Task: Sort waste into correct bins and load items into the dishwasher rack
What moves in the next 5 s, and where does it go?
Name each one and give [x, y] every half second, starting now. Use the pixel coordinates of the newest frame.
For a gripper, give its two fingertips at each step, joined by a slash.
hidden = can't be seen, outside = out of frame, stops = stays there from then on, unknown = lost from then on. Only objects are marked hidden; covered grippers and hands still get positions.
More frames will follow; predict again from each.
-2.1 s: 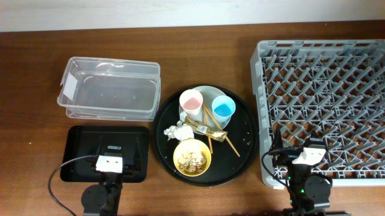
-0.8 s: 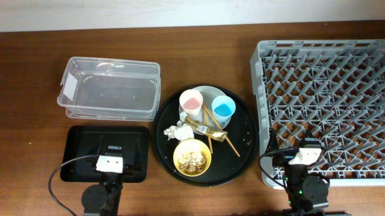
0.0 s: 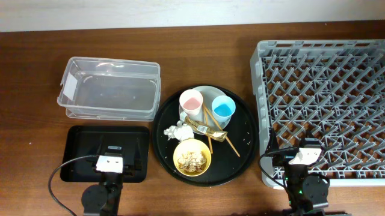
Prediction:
robot's left gripper: [103, 135]/[136, 138] [103, 135]/[136, 138] [104, 135]/[137, 139] [136, 132]/[164, 153] [129, 136]/[160, 161] [132, 129]/[161, 142] [149, 133]/[156, 133] [160, 138]/[173, 137] [163, 134]/[184, 134] [167, 130]/[187, 133] [168, 125]/[188, 131]

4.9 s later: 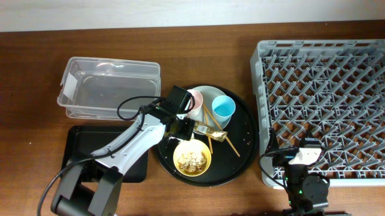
large crumpled white napkin: [177, 131] hidden hidden hidden hidden hidden hidden hidden [127, 84] stops
small crumpled white napkin: [185, 133] [186, 135] [183, 136] hidden hidden hidden hidden [144, 104] stops
robot's left gripper: [168, 125]/[189, 131] [167, 129]/[186, 135] [176, 134]/[176, 134] [147, 78]/[147, 78] [107, 87]/[134, 84] [114, 81]/[130, 79] [108, 85]/[137, 82] [145, 89]/[177, 92] [195, 121]/[213, 123] [199, 137]/[214, 132] [199, 136]/[212, 131]

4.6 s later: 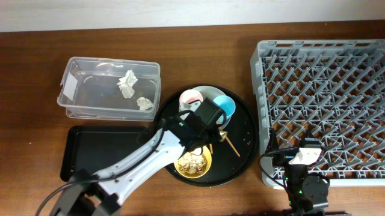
robot's left gripper: [200, 137]/[215, 131] [198, 134]/[212, 129] [197, 130]/[210, 125] [197, 132]/[207, 128] [199, 131]/[204, 129] [197, 128]/[210, 122] [199, 131]/[212, 121] [200, 136]/[211, 125] [203, 137]/[213, 126] [205, 135]/[211, 129] [206, 134]/[208, 132]

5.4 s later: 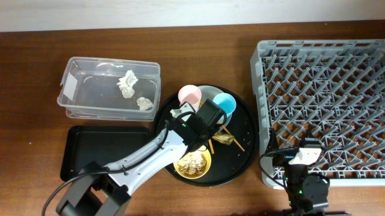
gold snack wrapper: [212, 132] [212, 132] [212, 132] [212, 131] [213, 130] [183, 110] [134, 91] [123, 91] [112, 92] [107, 92] [107, 92]
robot's left gripper: [204, 131]/[206, 129] [198, 134]/[211, 124] [201, 134]/[209, 128] [204, 131]/[205, 130] [206, 126]/[206, 126] [180, 96]/[180, 96] [110, 84]/[110, 84] [96, 95]/[113, 76] [154, 113]/[168, 107] [200, 148]/[210, 149] [206, 156]/[215, 158]

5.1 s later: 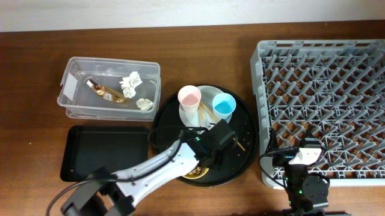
yellow bowl: [192, 160] [185, 157] [176, 152] [176, 152] [176, 152] [176, 148] [175, 143] [146, 138] [110, 139] [103, 145] [114, 143]
food scraps: [192, 164] [190, 164] hidden hidden hidden hidden hidden hidden [110, 143] [102, 148] [110, 147]
robot's left gripper: [206, 158]/[214, 159] [191, 156]/[199, 158] [186, 151]/[194, 153] [190, 150]/[198, 150] [190, 151]/[197, 151] [193, 149]/[194, 149] [195, 144]/[195, 144] [166, 137]/[166, 137] [126, 132]/[126, 132] [112, 144]/[112, 144] [118, 138]/[118, 138]

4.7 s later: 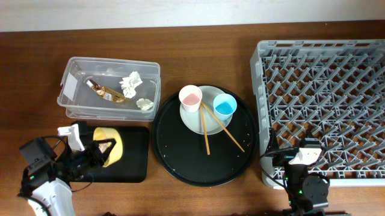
yellow bowl: [107, 146] [119, 141] [123, 136] [117, 137] [117, 138] [117, 141] [116, 145] [128, 147] [159, 145] [178, 143] [180, 145]
food scraps: [105, 148] [114, 147] [113, 150] [113, 156] [112, 158] [112, 156] [111, 154] [111, 153] stops
robot's left gripper: [114, 141]/[114, 141] [120, 136]/[120, 136] [120, 131]/[120, 131] [111, 132]/[111, 132] [112, 133]/[112, 133] [113, 133]/[113, 133] [118, 141]/[118, 141] [117, 132]/[117, 132] [169, 130]/[169, 130] [195, 144]/[195, 144] [194, 144]/[194, 144]

